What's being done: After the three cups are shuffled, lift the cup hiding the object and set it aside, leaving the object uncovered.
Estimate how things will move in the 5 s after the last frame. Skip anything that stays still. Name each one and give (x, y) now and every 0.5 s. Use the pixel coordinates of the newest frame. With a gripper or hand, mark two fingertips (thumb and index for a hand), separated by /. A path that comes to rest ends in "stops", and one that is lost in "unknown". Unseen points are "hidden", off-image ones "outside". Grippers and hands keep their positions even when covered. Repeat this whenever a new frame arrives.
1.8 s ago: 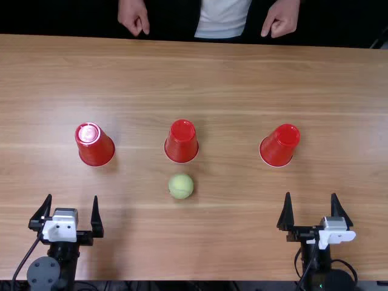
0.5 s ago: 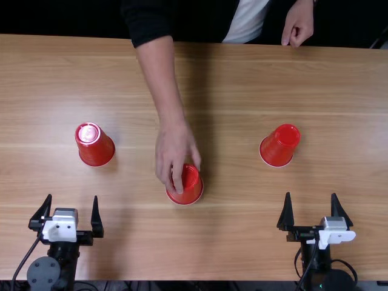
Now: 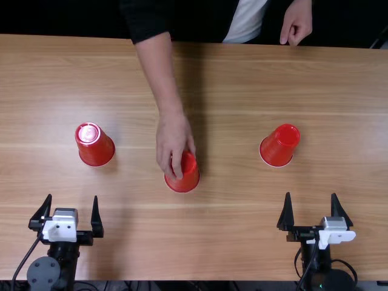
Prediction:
red plastic cup: (182, 172) (183, 149) (184, 156) (239, 154) (279, 151) (278, 145) (273, 141) (240, 135) (190, 145) (186, 150) (186, 150)
red plastic cup: (279, 145) (279, 145) (278, 144) (223, 146) (183, 149) (184, 151) (189, 159) (241, 170) (277, 154) (279, 149) (279, 149)
hand on the left: (194, 156)/(180, 178) (198, 128)/(181, 152) (189, 123)/(190, 142) (240, 124)/(247, 143) (276, 117)/(287, 136) (218, 93)/(222, 112) (187, 118)/(189, 139) (244, 140)/(254, 159) (279, 125)/(290, 146) (280, 110)/(293, 125) (145, 22)/(154, 35)
hand on the right: (283, 43)/(292, 45) (273, 51)/(283, 60) (272, 110)/(282, 133) (223, 109)/(223, 134) (190, 105)/(184, 127) (240, 97)/(244, 115) (272, 102)/(280, 123) (241, 97)/(243, 120) (192, 107)/(190, 131) (185, 110)/(187, 130) (261, 40)/(260, 49)

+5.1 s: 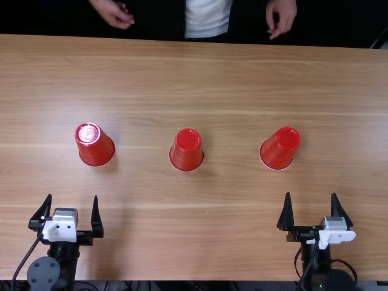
hand on the left: (125, 9)/(134, 22) (135, 16)/(138, 25) (145, 23)/(142, 27) (132, 30)/(127, 33) (140, 34)/(135, 36) (141, 28)/(135, 30) (141, 31)/(135, 33) (142, 34)/(136, 37) (142, 36)/(136, 38) (142, 35)/(136, 38) (141, 33)/(136, 36)
hand on the right: (272, 30)/(271, 38) (278, 30)/(278, 36) (285, 29)/(284, 34) (261, 25)/(259, 29) (266, 34)/(264, 38) (264, 25)/(263, 28) (265, 26)/(264, 29) stops
robot's left gripper: (54, 194)/(96, 196) (54, 194)/(96, 196) (56, 194)/(99, 197) (37, 188)/(86, 191) (30, 184)/(81, 187) (24, 192)/(76, 188) (28, 201)/(78, 195) (29, 195)/(79, 188) (37, 190)/(86, 184) (40, 188)/(89, 183) (40, 187)/(89, 182)
robot's right gripper: (289, 192)/(332, 192) (289, 192)/(332, 192) (289, 192)/(333, 192) (301, 190)/(351, 188) (304, 179)/(355, 174) (299, 187)/(348, 181) (296, 186)/(343, 179) (292, 171)/(338, 167) (255, 155)/(297, 143) (211, 139)/(249, 122) (185, 139)/(220, 121)

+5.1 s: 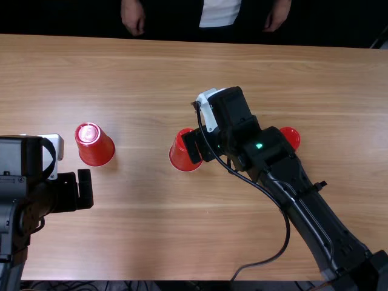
red plastic cup: (186, 150) (186, 150) (186, 150) (185, 150) (184, 150) (189, 140) (206, 123) (225, 156) (232, 187) (226, 195) (225, 198)
hand on the left: (141, 32)/(136, 35) (141, 32)/(136, 35) (141, 32)/(136, 35) (141, 32)/(136, 35) (141, 32)/(136, 35) (141, 33)/(136, 36) (141, 34)/(136, 36) (142, 35)/(137, 37) (142, 36)/(137, 38) (144, 37)/(139, 39) (155, 33)/(149, 36)
hand on the right: (266, 28)/(264, 32) (266, 27)/(264, 30) (265, 26)/(264, 29) (265, 26)/(263, 30) (265, 26)/(263, 30) (266, 27)/(264, 30) (265, 28)/(264, 31) (265, 29)/(263, 32) (266, 29)/(263, 32) (267, 29)/(266, 32) (278, 36)/(276, 40)
robot's left gripper: (40, 186)/(89, 181) (47, 171)/(94, 168) (50, 171)/(97, 168) (50, 172)/(97, 170) (50, 173)/(97, 170) (52, 173)/(99, 171) (52, 173)/(99, 171) (52, 173)/(98, 171) (51, 173)/(98, 171) (50, 175)/(97, 173) (48, 177)/(96, 176)
robot's right gripper: (183, 140)/(218, 122) (168, 145)/(200, 126) (166, 151)/(198, 134) (168, 152)/(195, 138) (172, 150)/(191, 140) (171, 141)/(192, 130) (202, 122)/(226, 112) (218, 160)/(241, 151) (222, 187)/(243, 178) (216, 196)/(241, 184) (213, 183)/(245, 168)

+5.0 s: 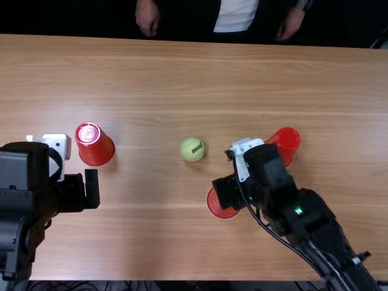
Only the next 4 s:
hand on the left: (155, 33)/(149, 36) (169, 27)/(164, 29) (164, 33)/(158, 34) (153, 38)/(147, 39) (149, 38)/(143, 40) (149, 38)/(143, 40) (151, 39)/(145, 40) (163, 33)/(157, 35) (161, 32)/(155, 33)
hand on the right: (278, 36)/(276, 40) (299, 43)/(302, 45) (291, 41)/(292, 44) (277, 37)/(275, 41) (273, 37)/(271, 40) (273, 37)/(271, 40) (274, 39)/(273, 42) (285, 42)/(287, 44) (292, 44)/(298, 45)
robot's left gripper: (48, 177)/(96, 176) (46, 181)/(94, 179) (41, 195)/(90, 192) (40, 231)/(87, 228) (45, 240)/(90, 237) (49, 221)/(93, 220) (56, 193)/(98, 195) (63, 193)/(103, 196) (63, 193)/(103, 196)
robot's right gripper: (213, 183)/(245, 168) (262, 163)/(305, 154) (289, 198)/(335, 195) (296, 225)/(342, 224) (296, 236)/(340, 237) (297, 219)/(342, 220) (298, 196)/(344, 196) (287, 193)/(329, 193) (287, 193)/(329, 193)

